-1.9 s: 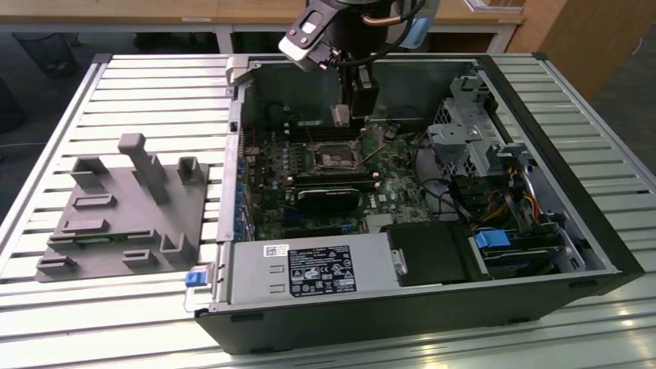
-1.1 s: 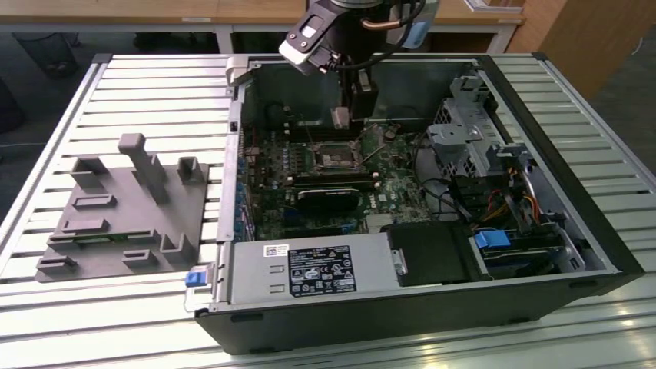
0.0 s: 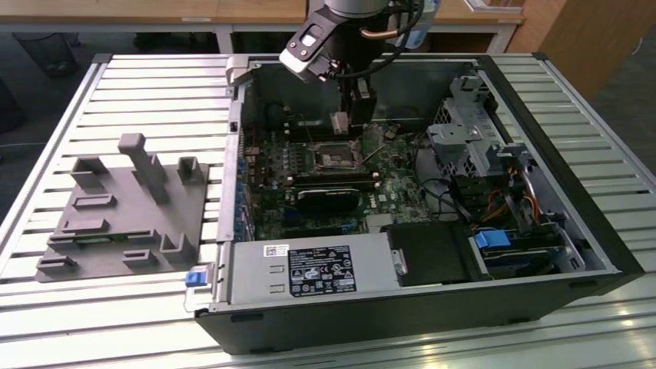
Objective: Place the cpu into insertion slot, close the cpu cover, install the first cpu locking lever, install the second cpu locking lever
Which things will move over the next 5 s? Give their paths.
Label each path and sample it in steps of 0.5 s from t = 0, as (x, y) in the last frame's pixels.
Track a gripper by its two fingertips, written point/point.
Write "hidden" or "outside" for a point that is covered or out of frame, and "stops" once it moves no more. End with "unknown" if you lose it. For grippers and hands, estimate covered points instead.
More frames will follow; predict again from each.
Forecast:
silver square CPU: (344, 122) (344, 124) (344, 126) (343, 128) (342, 129) (341, 130) (341, 132) (340, 133) stops
gripper: (354, 145)/(348, 125) (354, 147)/(348, 127) (354, 149)/(348, 129) (353, 152)/(347, 132) (352, 151)/(346, 132) (350, 151)/(345, 132) (349, 153)/(344, 134) (349, 154)/(344, 135) stops

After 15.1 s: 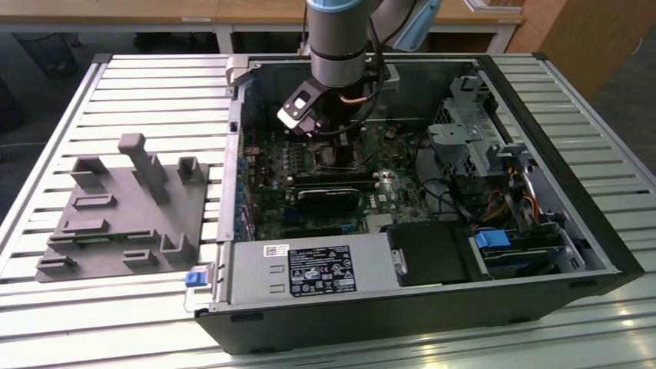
gripper: (341, 175)/(337, 157) (341, 176)/(337, 155) (342, 176)/(338, 155) (342, 173)/(338, 152) (343, 173)/(338, 152) (342, 170)/(339, 154) (342, 167)/(340, 159) (341, 162)/(341, 161) stops

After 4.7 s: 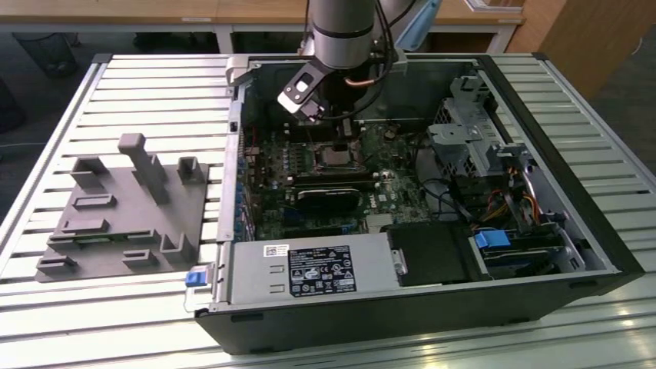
gripper: (341, 158)/(341, 158) (341, 156)/(341, 156) (341, 154)/(341, 154) (341, 152)/(341, 152) (341, 150)/(341, 150) (342, 148)/(342, 148) (342, 146)/(342, 145) (342, 142)/(342, 142) (342, 138)/(342, 138) stops

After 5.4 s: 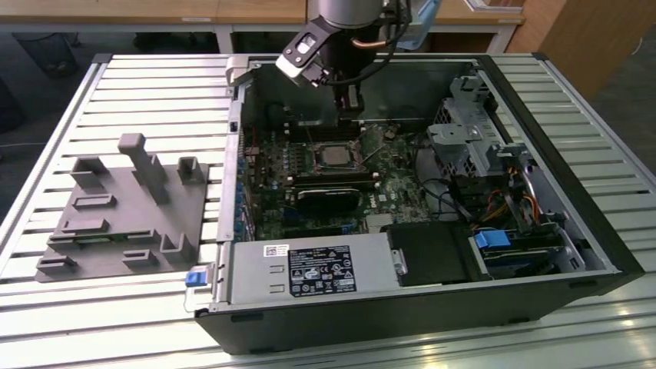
gripper: (343, 137)/(343, 137) (351, 137)/(351, 136) (353, 138)/(353, 138) (353, 138)/(353, 138) (353, 139)/(353, 138) (355, 138)/(355, 138) (358, 138)/(358, 138) (361, 138)/(361, 138) (365, 139)/(365, 138) (370, 138)/(370, 138) (373, 137)/(373, 137)

